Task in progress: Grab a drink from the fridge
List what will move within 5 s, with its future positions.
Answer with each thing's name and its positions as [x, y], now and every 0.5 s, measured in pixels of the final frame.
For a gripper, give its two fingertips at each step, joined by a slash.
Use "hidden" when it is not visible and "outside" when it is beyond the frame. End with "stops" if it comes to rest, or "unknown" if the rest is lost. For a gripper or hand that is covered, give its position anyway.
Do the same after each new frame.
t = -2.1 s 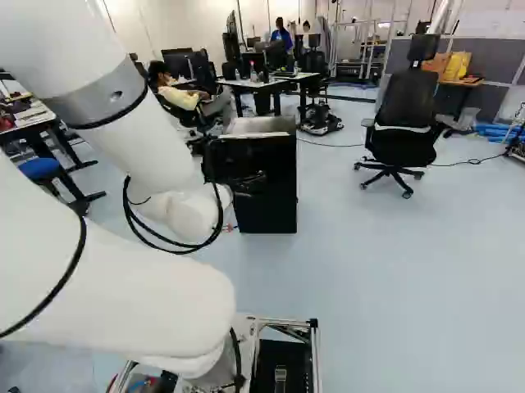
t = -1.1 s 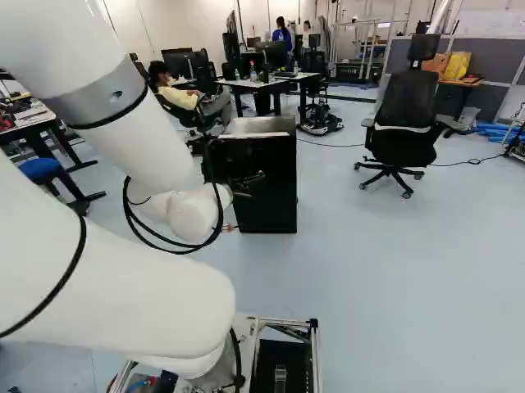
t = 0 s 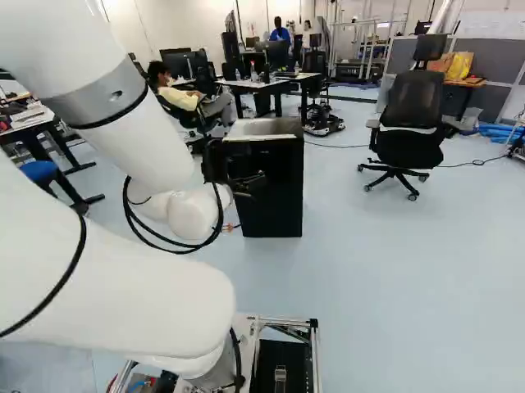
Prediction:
black mini fridge door: [269, 188] [273, 191] [277, 193] [280, 196] [283, 199] [288, 201] [293, 204] [298, 207] [303, 208] [309, 209] [311, 210]

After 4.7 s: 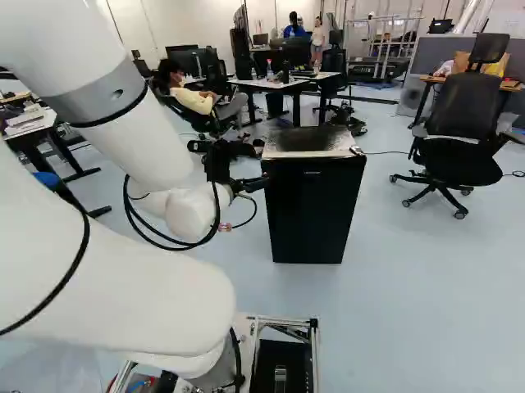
black gripper with orange fingertips: [231, 161]/[268, 174] [236, 163]/[272, 176] [240, 165]/[274, 178] [244, 166]/[275, 180] [244, 166]/[273, 179] [245, 165]/[271, 178] [243, 169]/[267, 181] [244, 171]/[266, 183] [246, 169]/[267, 181] [250, 167]/[271, 179] [254, 166]/[275, 179]

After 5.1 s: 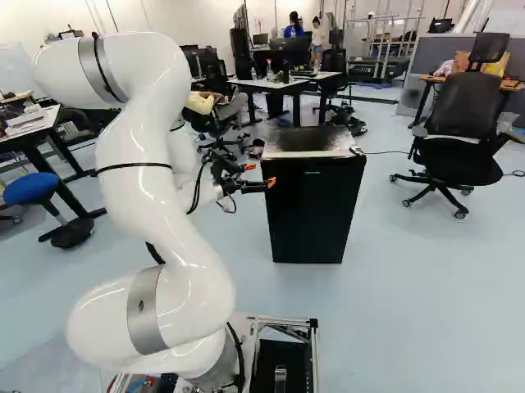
black mini fridge door: [311, 210] [311, 210] [311, 210] [311, 210] [311, 210] [311, 211] [311, 213] [311, 216] [312, 218] [313, 221] [314, 223]
black gripper with orange fingertips: [255, 165]/[276, 179] [257, 164]/[277, 178] [259, 162]/[278, 176] [262, 160]/[279, 174] [263, 160]/[281, 176] [265, 161]/[282, 179] [263, 167]/[282, 184] [263, 172]/[283, 189] [265, 178]/[284, 195] [266, 184]/[286, 201] [268, 189]/[288, 207]

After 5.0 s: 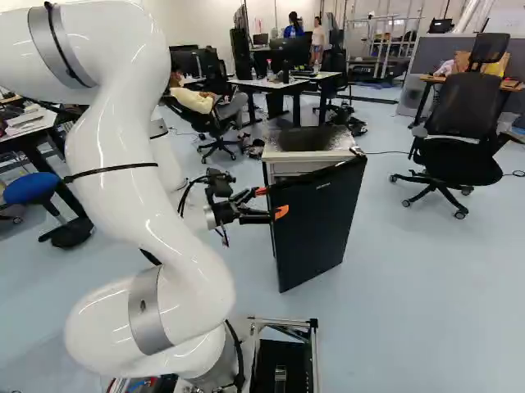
black mini fridge door: [314, 223] [317, 227] [321, 231] [324, 233] [329, 237] [333, 239] [335, 241] [340, 242] [347, 244] [355, 245] [365, 246]
black gripper with orange fingertips: [268, 189]/[288, 207] [277, 193]/[295, 213] [287, 196]/[302, 219] [296, 200]/[310, 227] [306, 205]/[317, 235] [317, 211]/[326, 243] [328, 213]/[333, 247] [341, 214]/[340, 250] [354, 215]/[349, 252] [366, 216]/[358, 253] [380, 215]/[368, 253]

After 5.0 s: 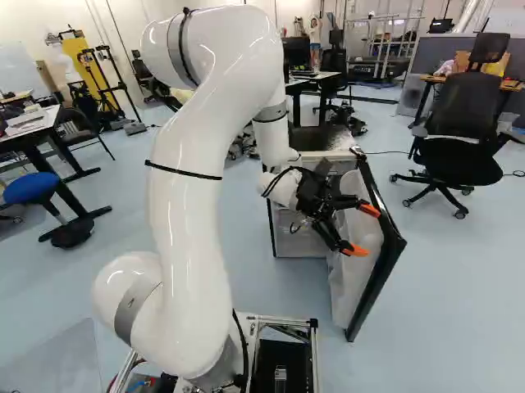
black mini fridge door: [365, 246] [373, 246] [380, 246] stops
black gripper with orange fingertips: [380, 215]/[368, 253] [393, 217]/[379, 254] [405, 217]/[388, 256] [417, 219]/[395, 256] [418, 221]/[398, 260] [405, 214]/[402, 254] [379, 202]/[389, 238] [355, 191]/[376, 221] [336, 182]/[364, 204] [317, 179]/[349, 192] [303, 178]/[335, 189]

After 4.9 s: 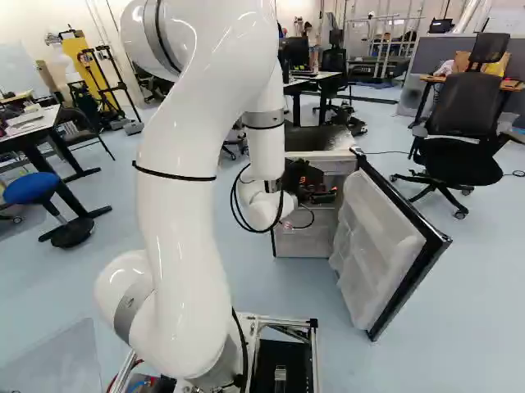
black gripper with orange fingertips: [304, 178]/[336, 189] [296, 181]/[327, 191] [289, 184]/[319, 193] [286, 186]/[314, 194] [288, 187]/[316, 195] [290, 189]/[317, 196] [292, 190]/[318, 198] [294, 190]/[318, 198] [294, 191]/[317, 198] [299, 193]/[314, 197] [302, 192]/[314, 196]

